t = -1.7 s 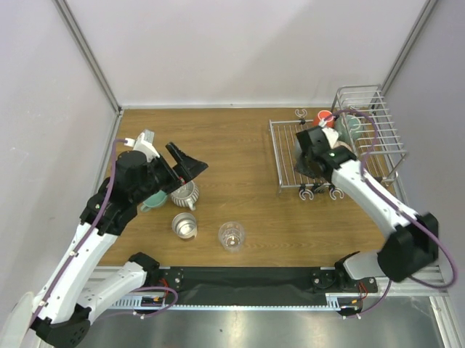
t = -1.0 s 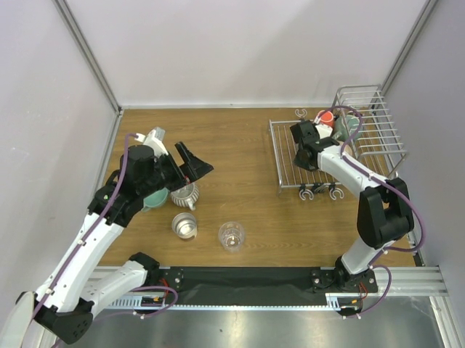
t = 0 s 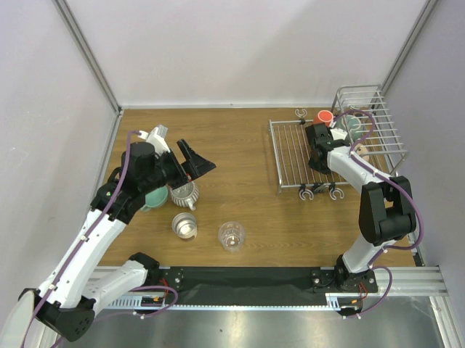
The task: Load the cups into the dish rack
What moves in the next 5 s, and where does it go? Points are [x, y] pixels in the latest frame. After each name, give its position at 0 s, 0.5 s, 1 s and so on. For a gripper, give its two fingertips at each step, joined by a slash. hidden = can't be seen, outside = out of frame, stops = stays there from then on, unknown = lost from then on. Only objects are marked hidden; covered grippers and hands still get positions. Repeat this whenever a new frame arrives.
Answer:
striped mug: [185, 194] [185, 194] [185, 194] [185, 194] [185, 194] [185, 194] [185, 194] [185, 194] [183, 189] [199, 164] [224, 145]
robot's left gripper: [196, 174]/[214, 165] [198, 174]/[215, 165] [198, 174]/[216, 165] [199, 175]/[217, 165] [197, 177]/[216, 167] [175, 193]/[197, 182] [178, 186]/[198, 179] [185, 182]/[201, 178] [191, 182]/[194, 181] [199, 167]/[199, 167] [226, 136]/[226, 136]
robot's right gripper: [320, 168]/[323, 170] [320, 166]/[324, 168] [324, 170]/[328, 172] [323, 170]/[330, 172] [320, 167]/[337, 173] [314, 160]/[340, 168] [319, 153]/[348, 163] [329, 161]/[359, 171] [323, 162]/[353, 171] [305, 165]/[331, 173] [267, 167]/[283, 175]

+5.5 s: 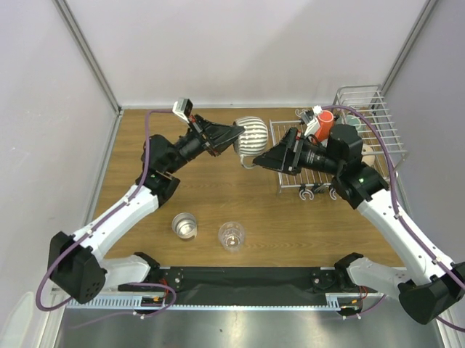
striped mug: [251, 137] [258, 134] [269, 131] [288, 121] [294, 121] [297, 125] [299, 130] [300, 133] stops
robot's left gripper: [244, 128]/[244, 128] [255, 121]/[255, 121] [221, 138]/[224, 123] [193, 160]/[211, 150] [194, 173]/[214, 165] [198, 168]/[217, 161] [198, 168]/[218, 162] [197, 169]/[216, 162] [196, 170]/[216, 163] [196, 171]/[216, 165] [206, 190]/[226, 188]
robot's right gripper: [254, 160]/[263, 164] [258, 155]/[259, 156] [263, 156]/[266, 157] [287, 139]/[291, 140] [291, 136]/[294, 136] [297, 137]/[301, 137] [296, 141]/[300, 142] [297, 147]/[301, 148] [298, 149]/[302, 150] [292, 142]/[308, 144] [288, 136]/[312, 140]

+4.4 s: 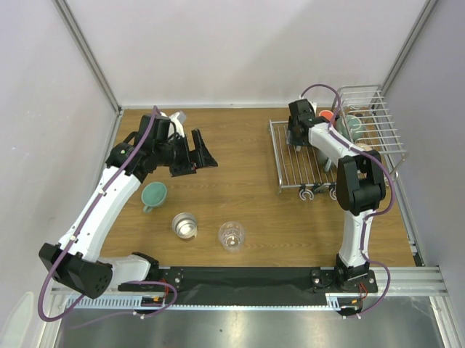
clear glass tumbler: [232, 236] [232, 236] [232, 236] [233, 236] [245, 223] [271, 180] [275, 157] [276, 147] [272, 145] [288, 143] [306, 149]
robot's left gripper: [196, 171]/[216, 164] [204, 184]/[224, 180] [212, 221]/[230, 224] [216, 231]/[231, 234] [227, 230]/[227, 230] [258, 179]/[258, 179] [265, 160]/[265, 160] [265, 157]/[265, 157] [268, 162]/[264, 152] [209, 179]/[218, 167] [175, 190]/[196, 178]
robot's right gripper: [294, 143]/[307, 144] [290, 141]/[312, 144] [285, 154]/[308, 159] [294, 167]/[317, 172] [294, 173]/[318, 178] [289, 162]/[310, 168] [286, 145]/[294, 152] [285, 139]/[285, 146] [280, 135]/[280, 142] [288, 130]/[302, 138] [303, 142]/[322, 146]

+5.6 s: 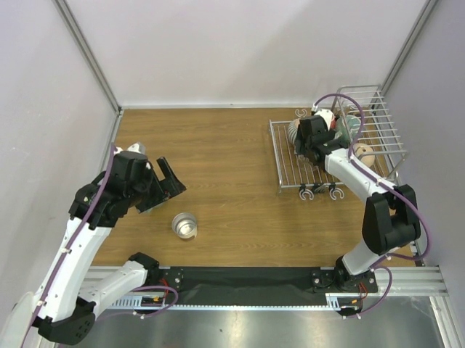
cream and brown steel cup: [185, 226] [185, 226] [185, 226] [185, 226] [183, 225] [186, 221] [238, 172] [257, 158] [260, 157] [255, 150] [272, 129]
robot's left gripper: [160, 199]/[184, 187] [159, 200]/[183, 188] [159, 206]/[184, 194] [169, 217]/[190, 212] [182, 221]/[198, 217] [195, 216]/[195, 216] [237, 165]/[237, 165] [248, 154]/[248, 154] [248, 153]/[248, 153] [249, 157]/[246, 146] [206, 171]/[222, 160]
robot's right gripper: [303, 148]/[322, 151] [301, 148]/[319, 151] [299, 145]/[324, 148] [295, 136]/[322, 140] [307, 144]/[337, 150] [301, 151]/[330, 155] [275, 153]/[294, 154] [267, 163]/[277, 163] [266, 154]/[270, 153] [258, 145]/[264, 146] [276, 115]/[293, 121]

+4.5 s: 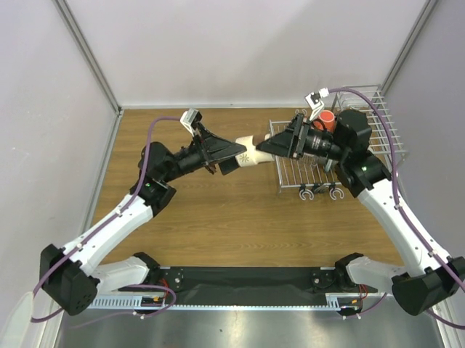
cream and brown steel cup: [254, 150] [273, 128] [287, 115] [290, 133] [289, 139] [288, 147] stops
mint green teacup: hidden hidden [154, 196] [154, 196] [154, 196] [154, 196] [154, 196] [154, 196] [154, 196] [153, 195] [168, 176]
robot's left gripper: [249, 157]/[246, 147] [206, 172]/[222, 160] [195, 184]/[215, 172] [196, 183]/[217, 172] [190, 181]/[213, 170] [186, 177]/[210, 168] [180, 179]/[205, 169] [166, 178]/[192, 170] [149, 187]/[168, 182] [157, 192]/[168, 189] [172, 182]/[172, 182]
robot's right gripper: [258, 145]/[264, 146] [276, 115]/[293, 121] [283, 106]/[300, 112] [285, 126]/[304, 130] [284, 132]/[302, 137] [281, 142]/[299, 146] [280, 142]/[298, 146] [277, 135]/[300, 140] [285, 145]/[311, 149] [300, 152]/[328, 158] [296, 158]/[323, 162]

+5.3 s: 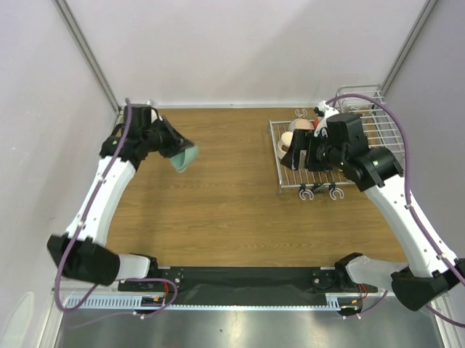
mint green teacup: [184, 157] [224, 145] [239, 142] [244, 148] [262, 151] [299, 156] [296, 155] [295, 160] [293, 166] stops
robot's left gripper: [192, 145]/[192, 145] [229, 131]/[229, 131] [234, 124]/[234, 124] [241, 132]/[241, 132] [222, 158]/[217, 133] [208, 184]/[210, 161] stops
robot's right gripper: [282, 161]/[304, 161] [255, 174]/[264, 169] [250, 169]/[255, 164] [247, 165]/[248, 164] [264, 161]/[265, 161] [300, 167]/[302, 167] [297, 166]/[299, 166] [300, 170]/[301, 170] [295, 177]/[297, 177] [294, 180]/[295, 179] [291, 178]/[293, 178]

